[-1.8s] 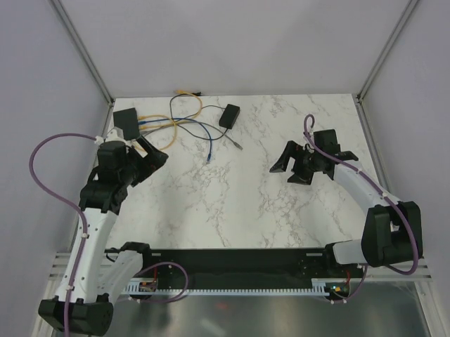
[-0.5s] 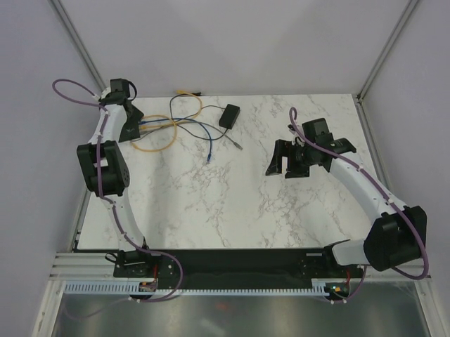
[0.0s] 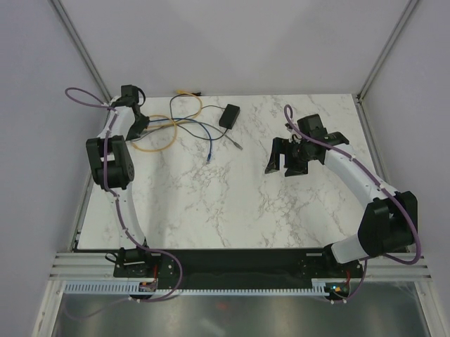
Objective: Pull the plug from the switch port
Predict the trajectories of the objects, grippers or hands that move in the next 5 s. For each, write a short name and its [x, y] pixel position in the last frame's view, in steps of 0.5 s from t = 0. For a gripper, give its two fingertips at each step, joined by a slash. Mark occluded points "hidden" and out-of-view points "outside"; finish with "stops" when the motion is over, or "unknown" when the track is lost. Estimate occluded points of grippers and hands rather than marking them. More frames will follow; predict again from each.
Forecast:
robot's left gripper: [142, 133]/[145, 128] [147, 134]/[150, 128] [149, 131]/[151, 127] [153, 133]/[153, 133] [156, 147]/[158, 145] [154, 125]/[160, 117] [156, 129]/[161, 121] [155, 130]/[158, 125] [157, 127]/[157, 127] [157, 139]/[157, 139] [136, 136]/[142, 127]

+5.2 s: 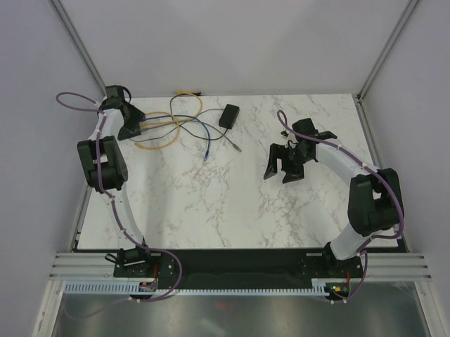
black network switch: [127, 123] [127, 123] [130, 124] [137, 127] [145, 130] [148, 133] [148, 133] [148, 133] [148, 133] [150, 134] [154, 139]
grey ethernet cable: [193, 122] [193, 122] [195, 126] [200, 139] [204, 160] [209, 162] [209, 162] [209, 162] [209, 162] [212, 162] [218, 162]
blue ethernet cable: [189, 117] [189, 117] [192, 119] [198, 132] [204, 150] [209, 152] [209, 152] [209, 152] [209, 152] [211, 152] [217, 151]
yellow ethernet cable: [191, 117] [191, 117] [191, 119] [195, 129] [205, 146] [210, 147] [210, 147] [210, 147] [210, 147] [211, 147] [215, 147]
yellow ethernet cable: [178, 131] [178, 131] [179, 135] [181, 143] [190, 153] [195, 159] [195, 159] [195, 159] [195, 159] [198, 159] [203, 160]
robot's left gripper: [139, 128]/[144, 120] [154, 115]/[155, 115] [156, 122]/[156, 122] [166, 136]/[166, 136] [189, 147]/[189, 147] [194, 145]/[194, 145] [145, 129]/[145, 129] [138, 136]/[142, 130] [131, 114]/[131, 114] [134, 128]/[134, 128] [140, 144]/[140, 144]
robot's right gripper: [265, 177]/[282, 181] [264, 177]/[281, 181] [265, 179]/[283, 183] [266, 179]/[284, 182] [265, 180]/[282, 184] [252, 165]/[269, 169] [211, 138]/[225, 145] [177, 124]/[187, 130] [178, 132]/[188, 138] [182, 132]/[191, 139] [179, 140]/[188, 147]

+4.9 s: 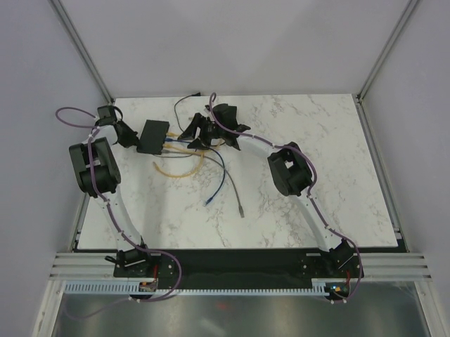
black network switch: [153, 137] [157, 153] [157, 153] [157, 153] [157, 153] [157, 153] [157, 152] [157, 152] [160, 147] stops
grey ethernet cable: [217, 163] [226, 154] [226, 154] [226, 155] [226, 156] [226, 156] [226, 156] [226, 156] [230, 144] [231, 140] [231, 138]
blue ethernet cable: [216, 152] [224, 147] [224, 147] [224, 148] [224, 149] [224, 149] [224, 149] [224, 149] [226, 136] [226, 132] [226, 131]
yellow ethernet cable: [214, 147] [220, 147] [220, 147] [220, 147] [220, 147] [220, 147] [220, 146] [220, 145] [219, 133] stops
yellow ethernet cable: [201, 160] [215, 161] [215, 163] [215, 163] [215, 163] [215, 163] [215, 163] [215, 163] [221, 146] stops
robot's left gripper: [139, 141]/[139, 141] [144, 161]/[144, 161] [148, 152]/[149, 151] [159, 157]/[160, 156] [160, 157]/[161, 156] [160, 158]/[161, 157] [161, 158]/[161, 157] [158, 161]/[160, 159] [158, 162]/[161, 158] [163, 151]/[165, 149] [166, 152]/[169, 149]
robot's right gripper: [179, 139]/[188, 147] [180, 151]/[188, 157] [176, 159]/[184, 165] [172, 160]/[175, 163] [178, 168]/[178, 168] [174, 164]/[178, 168] [172, 163]/[175, 167] [178, 160]/[181, 165] [187, 149]/[190, 153] [182, 151]/[186, 157] [179, 151]/[184, 157]

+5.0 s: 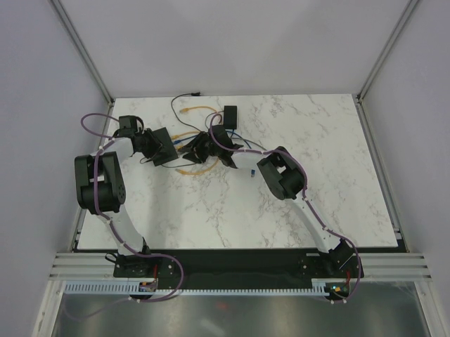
grey ethernet cable: [231, 138] [231, 138] [231, 138] [231, 138] [231, 138] [232, 139] [242, 140] [246, 137] [248, 121] [243, 120] [238, 122]
yellow ethernet cable: [220, 146] [219, 146] [219, 146] [218, 144] [218, 143] [219, 142] [224, 139] [224, 136] [217, 115] [223, 116] [225, 133]
robot's left gripper: [166, 152]/[169, 149] [166, 152]/[169, 149] [166, 154]/[168, 152] [164, 156]/[167, 153] [162, 156]/[165, 154] [163, 157]/[165, 154] [163, 156]/[165, 154] [163, 158]/[165, 155] stops
robot's right gripper: [179, 151]/[184, 157] [178, 151]/[182, 157] [178, 152]/[182, 157] [179, 154]/[181, 156] [180, 151]/[181, 152] [184, 150]/[184, 151] [196, 144]/[196, 145] [199, 153]/[199, 154] [209, 112]/[209, 113] [268, 120]/[268, 120] [258, 127]/[264, 136]

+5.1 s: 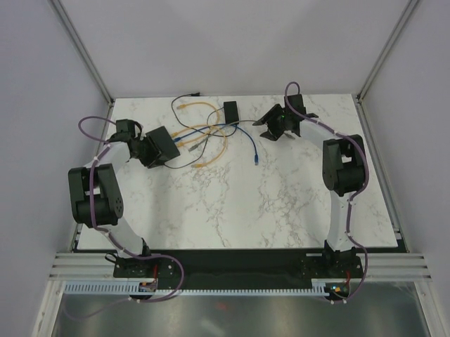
grey ethernet cable: [238, 122] [239, 122] [248, 125] [283, 138] [318, 152] [321, 164] stops
robot's left gripper: [164, 162]/[169, 158] [163, 161]/[168, 156] [162, 162]/[168, 157] [162, 163]/[168, 158] [162, 163]/[168, 159] [162, 162]/[168, 157] [163, 155]/[168, 151] [164, 152]/[168, 148] [165, 156]/[169, 151] stops
robot's right gripper: [254, 125]/[261, 135] [244, 115]/[247, 122] [256, 119]/[256, 119] [289, 100]/[289, 100] [319, 139]/[319, 139] [293, 133]/[307, 134] [204, 116]/[209, 124] [181, 130]/[185, 137] [180, 144]/[185, 149] [178, 143]/[183, 148] [176, 144]/[180, 149]

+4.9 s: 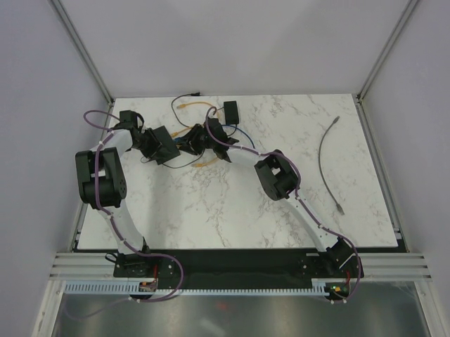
yellow ethernet cable: [217, 126] [217, 126] [217, 126] [217, 125] [217, 125] [216, 124] [215, 120] [217, 115] [220, 110] stops
yellow ethernet cable: [225, 136] [225, 136] [225, 136] [224, 135] [224, 135] [225, 135] [226, 133] [228, 129] stops
robot's left gripper: [165, 156]/[170, 152] [165, 156]/[170, 152] [165, 155]/[170, 151] [165, 156]/[170, 151] [166, 156]/[170, 152] [169, 146]/[172, 142] [166, 149]/[169, 145] [166, 151]/[169, 146] [165, 151]/[168, 147] [165, 153]/[169, 149] [164, 156]/[168, 153]
robot's right gripper: [176, 144]/[180, 149] [177, 146]/[178, 147] [177, 143]/[178, 146] [177, 142]/[179, 144] [178, 142]/[178, 143] [181, 148]/[181, 149] [182, 144]/[182, 145] [186, 144]/[187, 145] [196, 141]/[196, 141] [199, 141]/[199, 141] [215, 93]/[215, 93]

